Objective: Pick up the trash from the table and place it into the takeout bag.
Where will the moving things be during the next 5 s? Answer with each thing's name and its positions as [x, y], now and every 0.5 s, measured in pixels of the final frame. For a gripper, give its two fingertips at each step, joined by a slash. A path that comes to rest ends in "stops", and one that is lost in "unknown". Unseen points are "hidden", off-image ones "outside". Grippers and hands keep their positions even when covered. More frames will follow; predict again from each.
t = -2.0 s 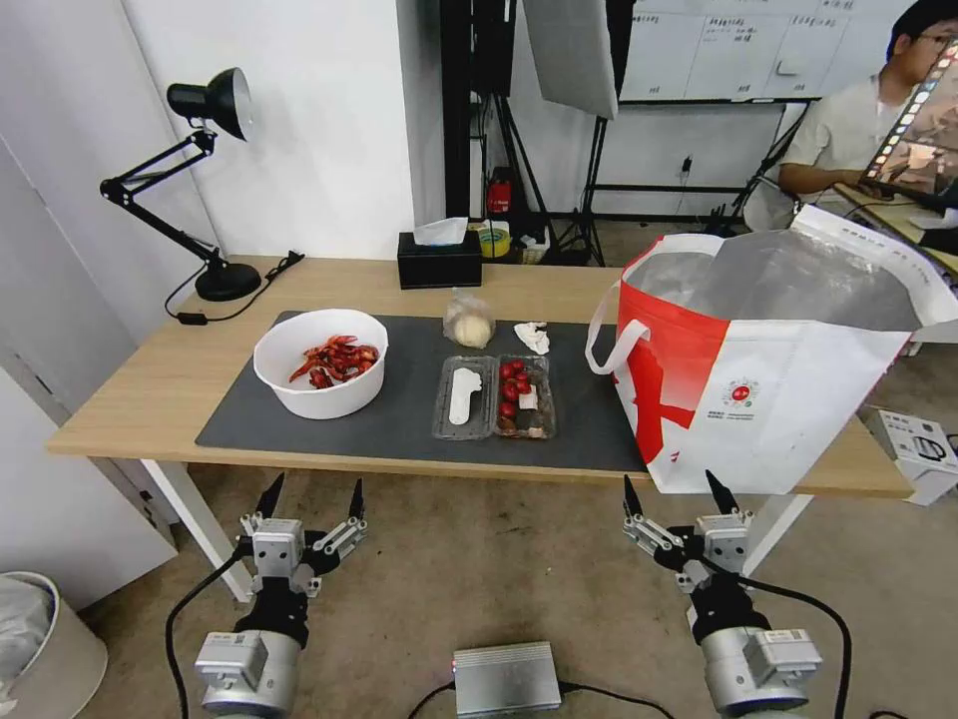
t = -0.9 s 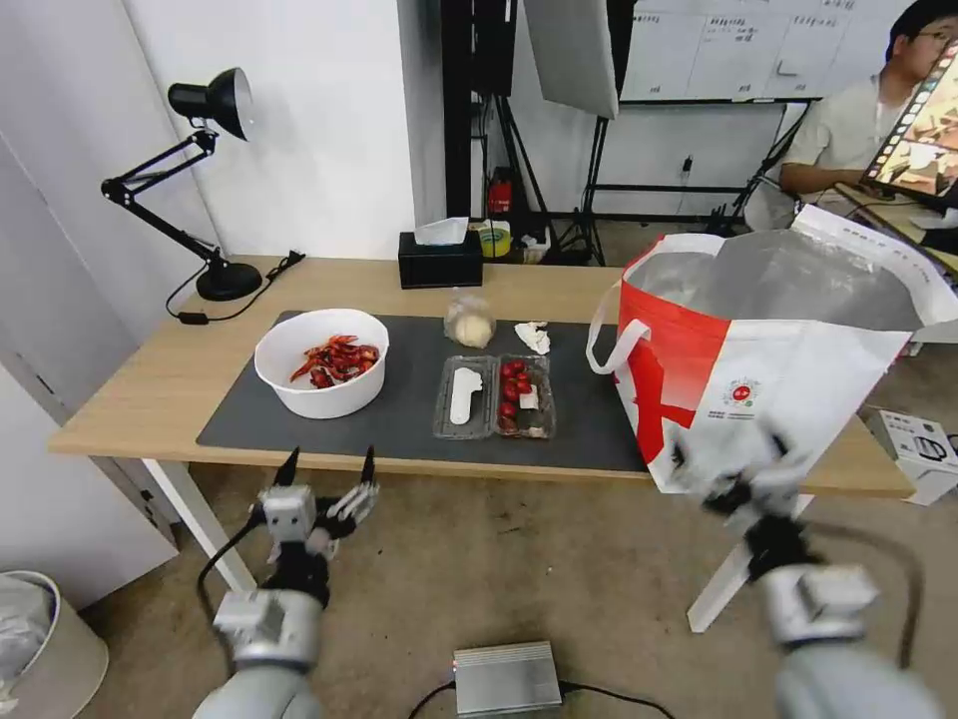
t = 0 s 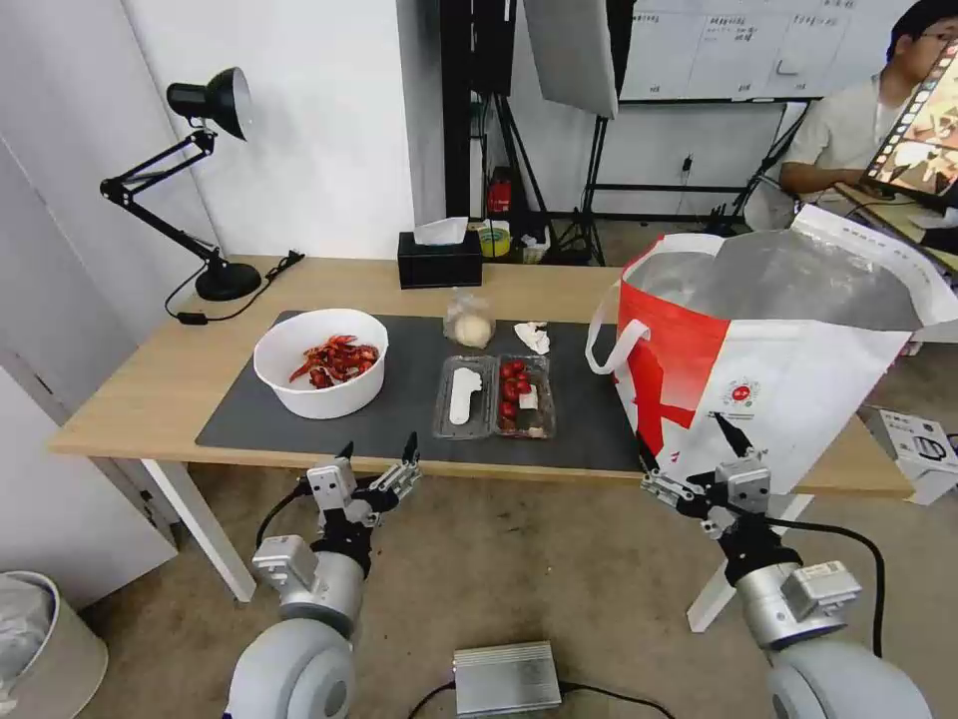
robot's left gripper: [349, 447]/[414, 435] [414, 476]/[459, 442] [411, 479]/[446, 434] [434, 464]/[469, 420] [451, 454]/[484, 409] [473, 451]/[506, 406] [485, 447]/[518, 401] [483, 442]/[516, 397] [481, 439]/[513, 393] [469, 427]/[498, 380] [468, 409]/[495, 361]
robot's right gripper: [719, 420]/[640, 436] [688, 427]/[612, 448] [653, 430]/[581, 453] [654, 432]/[582, 455] [663, 434]/[591, 455] [671, 433]/[598, 453] [677, 435]/[604, 454] [676, 438]/[602, 457] [671, 442]/[599, 461] [658, 448]/[587, 467] [657, 448]/[586, 468]

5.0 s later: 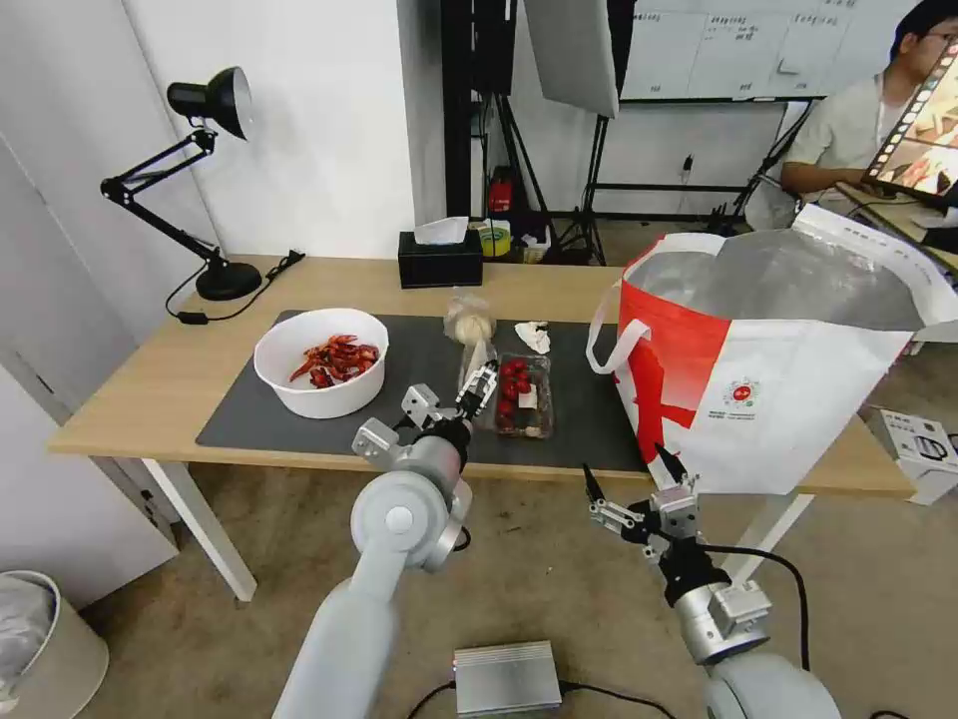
clear plastic clamshell box of cherry tomatoes: [504, 389] [518, 388] stops
robot's left gripper: [468, 409]/[495, 361] [481, 404]/[509, 356] [506, 413]/[537, 367] [510, 412]/[550, 374] [515, 385]/[541, 380] [535, 398]/[535, 398] [535, 409]/[535, 409] [544, 412]/[545, 412] [542, 407]/[542, 407] [532, 408]/[532, 408] [529, 411]/[529, 411]
robot's right gripper: [657, 448]/[586, 468] [660, 448]/[588, 468] [671, 448]/[598, 467] [674, 447]/[600, 466] [677, 449]/[604, 467] [668, 453]/[598, 463] [643, 454]/[586, 443] [618, 435]/[576, 408] [622, 419]/[587, 386] [604, 412]/[570, 376] [591, 397]/[556, 360]

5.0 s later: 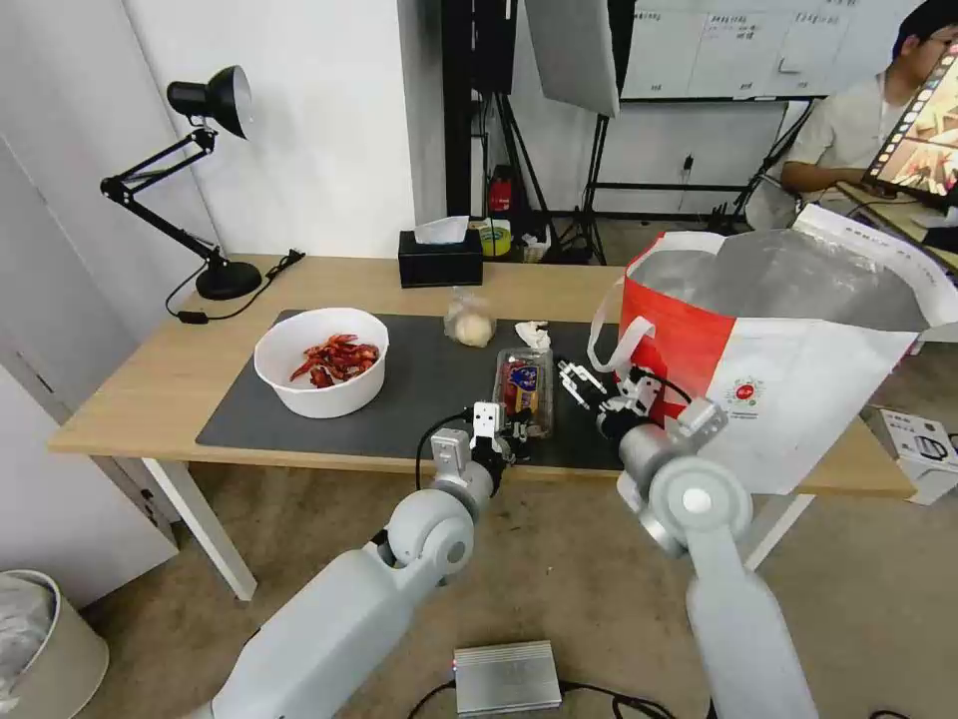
robot's right gripper: [591, 397]/[556, 360] [575, 388]/[540, 351] [560, 389]/[520, 358] [554, 385]/[516, 352] [553, 391]/[517, 356] [545, 391]/[510, 355] [544, 396]/[509, 359] [544, 399]/[510, 362] [549, 396]/[515, 359] [542, 398]/[511, 362] [532, 392]/[518, 376]

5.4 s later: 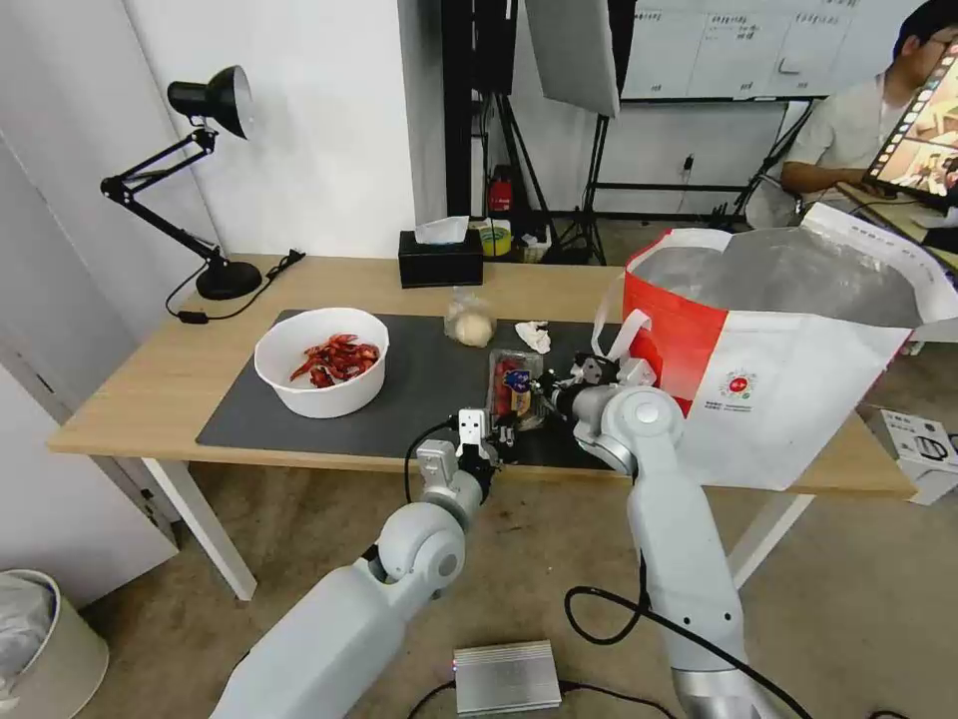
clear plastic clamshell box of cherry tomatoes: [515, 389] [515, 389] [513, 389] [503, 389] [498, 386] [504, 372] [517, 325] [548, 285] [605, 244] [678, 210] [744, 204]
robot's left gripper: [516, 415]/[516, 415] [506, 408]/[506, 408] [473, 408]/[473, 408] [437, 409]/[437, 409] [410, 432]/[442, 430] [389, 441]/[447, 438] [383, 446]/[442, 442] [381, 451]/[440, 446] [384, 455]/[443, 451] [387, 460]/[446, 456] [389, 462]/[447, 458]
robot's right gripper: [527, 387]/[527, 386] [528, 386]/[527, 386] [526, 383]/[525, 382] [515, 380]/[514, 379] [508, 373]/[508, 373] [513, 359]/[513, 359] [524, 320]/[523, 319] [556, 274]/[555, 274] [615, 231]/[614, 231] [703, 194]/[702, 193] [768, 194]/[768, 193]

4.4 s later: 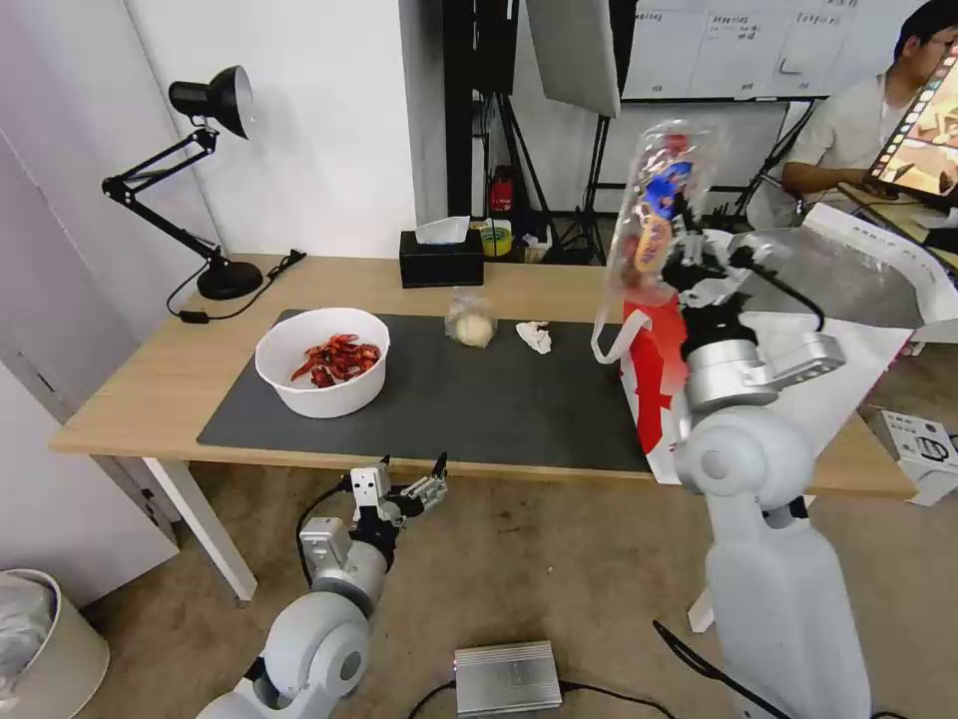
clear plastic clamshell box of cherry tomatoes: [665, 211] [731, 205] [760, 225] [760, 231] [704, 270] hidden hidden hidden hidden hidden hidden
robot's left gripper: [387, 459]/[445, 455] [388, 462]/[447, 458] [389, 463]/[448, 458] [391, 464]/[450, 459] [391, 468]/[450, 463] [389, 466]/[448, 461] [388, 462]/[447, 457] [385, 459]/[444, 453] [348, 448]/[409, 446] [319, 450]/[383, 453] [305, 458]/[369, 463]
robot's right gripper: [685, 199]/[684, 199] [763, 192]/[762, 191] [781, 218]/[780, 218] [779, 226]/[778, 225] [786, 231]/[769, 212] [797, 249]/[756, 205] [783, 234]/[742, 188] [701, 235]/[652, 215] [642, 350]/[579, 366] [647, 451]/[581, 464] [641, 481]/[574, 492]

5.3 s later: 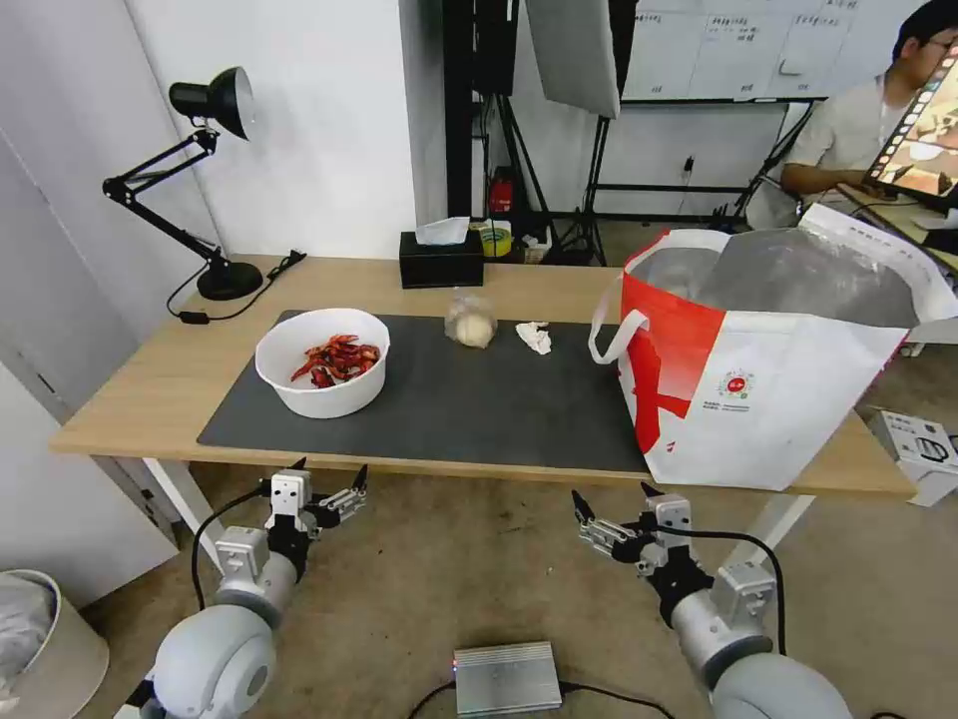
robot's left gripper: [302, 462]/[366, 467] [310, 477]/[374, 482] [320, 478]/[382, 484] [322, 475]/[385, 482] [323, 475]/[386, 482] [325, 475]/[387, 482] [315, 473]/[379, 479] [315, 475]/[379, 481] [318, 477]/[381, 483] stops
robot's right gripper: [642, 488]/[575, 496] [630, 481]/[564, 489] [596, 443]/[535, 453] [570, 391]/[512, 404] [560, 375]/[500, 390] [546, 367]/[487, 383] [552, 344]/[492, 356] [556, 339]/[497, 344] [571, 332]/[514, 332] [583, 328]/[527, 324] [590, 323]/[535, 318]

